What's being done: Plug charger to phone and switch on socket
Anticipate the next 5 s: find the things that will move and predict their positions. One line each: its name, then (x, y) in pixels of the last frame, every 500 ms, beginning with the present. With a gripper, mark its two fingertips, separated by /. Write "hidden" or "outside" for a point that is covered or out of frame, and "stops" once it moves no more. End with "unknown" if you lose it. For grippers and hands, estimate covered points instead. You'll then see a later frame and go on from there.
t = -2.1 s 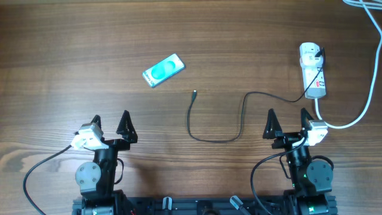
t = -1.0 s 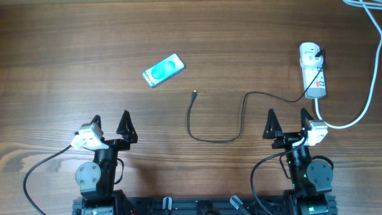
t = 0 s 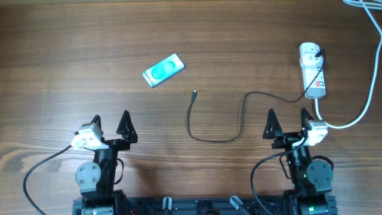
robot's left gripper: (99, 116)/(126, 112) (111, 111)/(138, 111) (125, 74)/(153, 74) (141, 66)/(170, 73) (134, 65)/(164, 70) (140, 63)/(167, 70) (139, 57)/(166, 67) (144, 63)/(167, 77) (147, 61)/(166, 78) (151, 60)/(168, 79) (156, 62)/(172, 81)

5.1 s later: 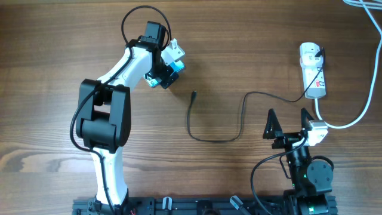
phone with turquoise screen: (164, 70) (164, 70) (163, 71) (162, 71) (161, 71) (160, 71) (159, 72) (159, 73) (166, 70) (182, 74) (190, 85)
robot's left gripper: (156, 63)/(172, 82) (155, 65)/(171, 82) (152, 67)/(168, 82) (153, 68)/(167, 81) (152, 69)/(165, 78) (151, 71)/(166, 77) (151, 73)/(167, 76) (150, 77)/(166, 77) (158, 75)/(175, 73) (176, 81)/(194, 76) (188, 93)/(205, 84)
robot's right gripper: (271, 110)/(301, 109) (271, 110)/(301, 109) (271, 110)/(301, 109) (271, 110)/(301, 109) (271, 110)/(301, 109) (271, 110)/(301, 109) (271, 110)/(301, 109) (271, 110)/(301, 109) (271, 110)/(301, 109) (270, 110)/(293, 110) (282, 105)/(278, 115)

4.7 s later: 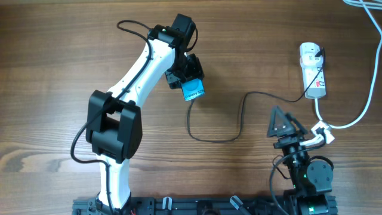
phone with turquoise screen: (189, 79) (190, 89) (189, 90) (187, 91) (187, 85) (190, 82) (189, 81) (190, 80) (190, 80) (191, 80) (198, 78)
robot's left gripper: (184, 86)/(201, 79) (187, 98)/(204, 89) (182, 100)/(198, 89) (184, 100)/(200, 90) (184, 94)/(200, 83) (188, 90)/(203, 78) (188, 89)/(203, 77) (189, 88)/(203, 76) (187, 88)/(201, 75) (186, 89)/(202, 73) (171, 79)/(194, 60)
robot's right gripper: (275, 107)/(286, 113) (278, 106)/(273, 116) (265, 109)/(263, 121) (248, 116)/(251, 129) (240, 113)/(246, 118) (208, 100)/(220, 106) (195, 86)/(207, 94) (193, 86)/(202, 91) (193, 83)/(197, 86) (195, 84)/(195, 85) (201, 81)/(201, 82)

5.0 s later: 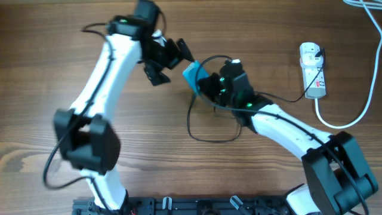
phone with turquoise screen: (198, 78) (206, 65) (205, 64) (201, 63) (190, 61) (179, 63) (178, 62) (176, 62) (171, 64) (167, 62) (167, 65)
robot's left gripper: (171, 79)/(194, 60) (171, 82)/(187, 67) (169, 103)/(178, 89) (170, 101)/(178, 87) (168, 83)/(173, 71) (169, 77)/(172, 67) (173, 62)/(173, 51) (176, 59)/(174, 48) (176, 58)/(173, 48) (172, 54)/(172, 53) (174, 57)/(174, 57)
robot's right gripper: (201, 81)/(201, 82) (210, 70)/(210, 70) (209, 68)/(210, 68) (207, 68)/(207, 68) (197, 65)/(197, 65) (186, 68)/(186, 69) (184, 69)/(184, 70) (182, 68)/(182, 68) (179, 71)/(179, 71) (176, 67)/(177, 68) (181, 63)/(187, 68)

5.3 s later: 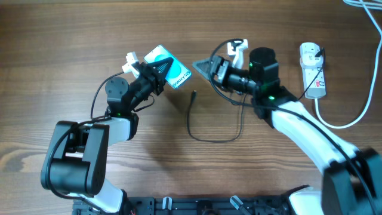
phone with turquoise screen: (168, 66) (180, 54) (186, 48) (188, 50) (188, 51) (188, 51) (188, 51) (189, 51) (189, 52) (187, 51) (173, 48)
robot's left gripper: (172, 61)/(172, 61) (187, 42)/(187, 42) (195, 46)/(195, 46) (196, 50)/(196, 50) (196, 50)/(196, 50) (196, 50)/(196, 49) (196, 50)/(196, 49) (196, 50)/(196, 49) (196, 50)/(196, 50) (196, 50)/(196, 50) (178, 44)/(178, 44)
robot's right gripper: (195, 66)/(206, 73) (220, 89)/(241, 93) (224, 96)/(249, 102) (224, 98)/(250, 103) (224, 100)/(250, 104) (224, 101)/(250, 106) (208, 101)/(229, 100) (184, 106)/(203, 104) (185, 106)/(203, 106) (183, 100)/(196, 100) (185, 99)/(198, 100)

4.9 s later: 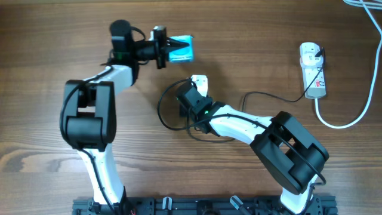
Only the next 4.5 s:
phone with turquoise screen: (181, 49) (142, 43) (133, 44) (128, 44) stops
robot's left gripper: (188, 47)/(188, 46) (149, 41)/(148, 41) (136, 42)/(136, 42) stops
robot's right gripper: (185, 99)/(197, 100) (186, 99)/(198, 99) (187, 94)/(196, 94) (189, 95)/(197, 96) (192, 96)/(197, 97) (194, 97)/(195, 97) (186, 101)/(186, 101) (172, 101)/(197, 99) (180, 114)/(197, 111) (186, 110)/(195, 109)

